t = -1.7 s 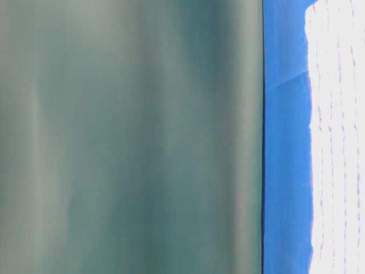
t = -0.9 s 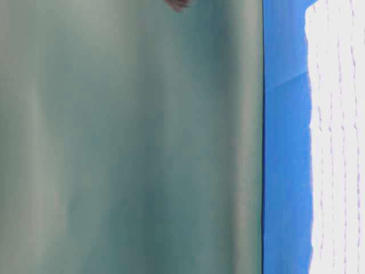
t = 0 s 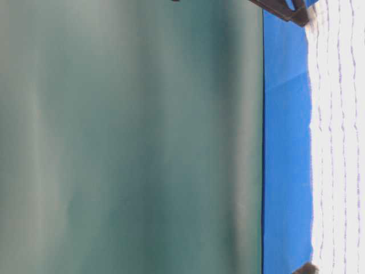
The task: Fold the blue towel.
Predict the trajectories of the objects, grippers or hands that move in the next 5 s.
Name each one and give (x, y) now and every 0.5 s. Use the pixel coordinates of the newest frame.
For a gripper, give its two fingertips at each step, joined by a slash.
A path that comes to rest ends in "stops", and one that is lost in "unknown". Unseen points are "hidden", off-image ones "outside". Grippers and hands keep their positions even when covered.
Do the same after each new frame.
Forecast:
white towel with blue stripes: (338, 136) (338, 136) (336, 135) (330, 134) (329, 134) (339, 130) (350, 130) (358, 115) (363, 91) stops
right gripper: (302, 25)/(308, 21) (306, 23)/(310, 21) (301, 25)/(304, 23) (287, 23)/(291, 20) (282, 15)/(286, 13) outside outside outside outside outside outside
left gripper: (309, 264)/(317, 268) (310, 258)/(316, 262) (303, 256)/(308, 259) (289, 259)/(295, 263) (284, 261)/(290, 265) outside outside outside outside outside outside

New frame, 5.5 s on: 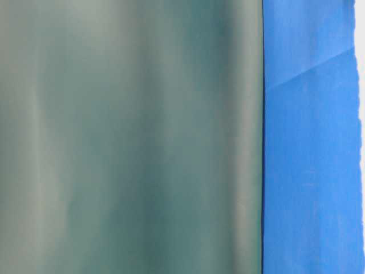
white towel with blue stripes: (361, 91) (343, 111) (326, 131) (311, 146) (293, 115) (291, 70) (294, 30) (304, 41) (315, 61) (326, 81) (332, 94)
right gripper: outside outside outside (217, 64)/(220, 61) (202, 76)/(206, 73) (195, 67)/(198, 64) (193, 50)/(196, 48) (208, 75)/(211, 72) (223, 108)/(227, 105) (233, 133)/(236, 130) (234, 135)/(237, 133)
left gripper: outside outside outside (244, 223)/(250, 227) (237, 143)/(244, 147) (237, 64)/(244, 66) (239, 1)/(246, 1) (268, 3)/(276, 5) (295, 18)/(303, 23) (310, 50)/(318, 55) (301, 84)/(310, 90)

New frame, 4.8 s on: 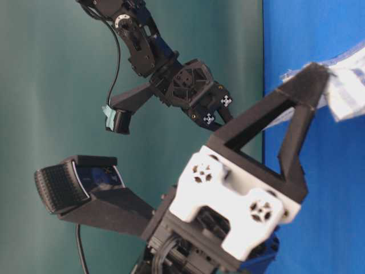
white towel with blue stripes: (334, 88) (329, 104) (325, 120) (325, 120) (325, 120) (325, 120) (325, 120) (325, 120) (324, 120) (313, 120) (321, 120)
right gripper: (238, 138)/(241, 135) (227, 130)/(231, 128) (216, 123)/(220, 120) (213, 59)/(227, 57) (218, 32)/(234, 29) (244, 55)/(254, 52) (275, 89)/(279, 86) (284, 90)/(289, 86) (283, 88)/(287, 85) (263, 87)/(267, 84) (282, 80)/(286, 76)
left gripper: (319, 65)/(327, 71) (269, 117)/(278, 124) (219, 169)/(229, 177) (211, 180)/(218, 184) (214, 189)/(222, 194) (240, 174)/(246, 178) (271, 153)/(276, 155) (285, 148)/(289, 151) (285, 148)/(289, 151) (261, 152)/(266, 155) (282, 159)/(287, 163)

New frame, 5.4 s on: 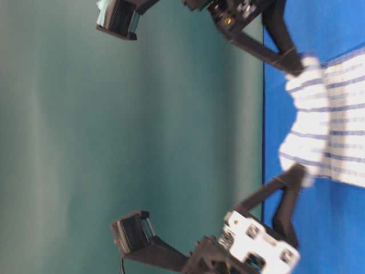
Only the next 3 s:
white towel with blue stripes: (327, 120) (348, 111) (350, 121) stops
right gripper: (297, 75)/(302, 70) (339, 59)/(345, 54) (364, 58)/(364, 49) (321, 59)/(346, 39) (238, 28)/(258, 17) outside outside
left gripper: (298, 164)/(305, 168) (356, 172)/(364, 178) (364, 170)/(364, 182) (313, 180)/(332, 195) (236, 224)/(252, 235) outside outside

